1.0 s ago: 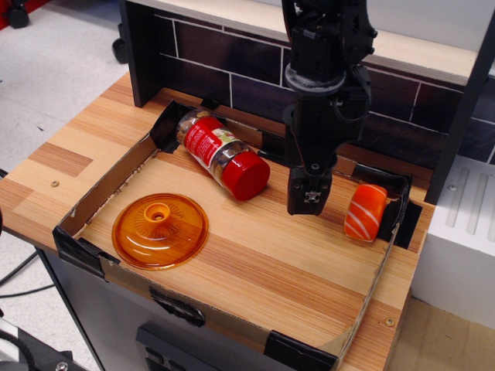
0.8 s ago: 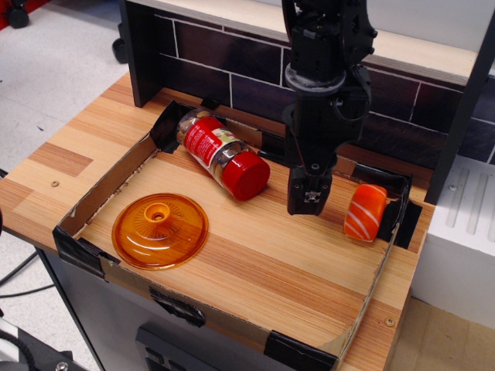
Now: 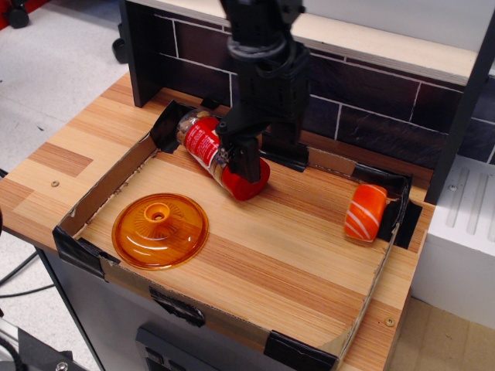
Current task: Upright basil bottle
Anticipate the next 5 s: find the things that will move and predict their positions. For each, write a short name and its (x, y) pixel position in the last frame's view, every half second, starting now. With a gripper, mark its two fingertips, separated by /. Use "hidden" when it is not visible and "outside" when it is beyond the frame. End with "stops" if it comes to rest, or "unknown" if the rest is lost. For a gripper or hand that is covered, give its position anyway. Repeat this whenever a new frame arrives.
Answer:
red-capped basil bottle: (222, 153) (222, 153) (222, 153) (222, 153) (224, 152) (222, 153) (215, 159) (245, 164) (269, 156) (265, 152) (254, 149)
black robot gripper: (250, 181)/(286, 145) (235, 162)/(287, 139) (235, 168)/(289, 150) (234, 187)/(283, 165) (237, 206)/(282, 182) (239, 206)/(281, 182) (237, 203)/(277, 177) (261, 190)/(304, 165) (271, 169)/(321, 142) (261, 151)/(309, 127) (247, 158)/(295, 134)

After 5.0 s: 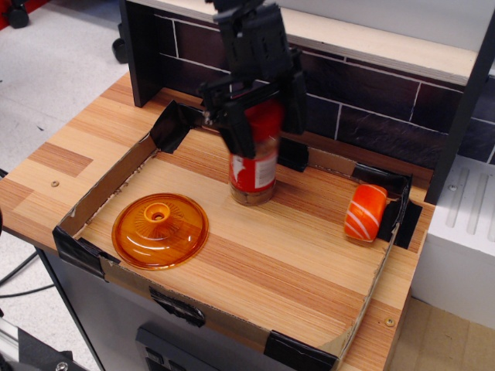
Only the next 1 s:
red-capped basil bottle: (254, 149) (245, 148) (244, 148)
black robot gripper: (247, 158)/(295, 134) (244, 147)/(290, 119) (250, 97)/(295, 63)

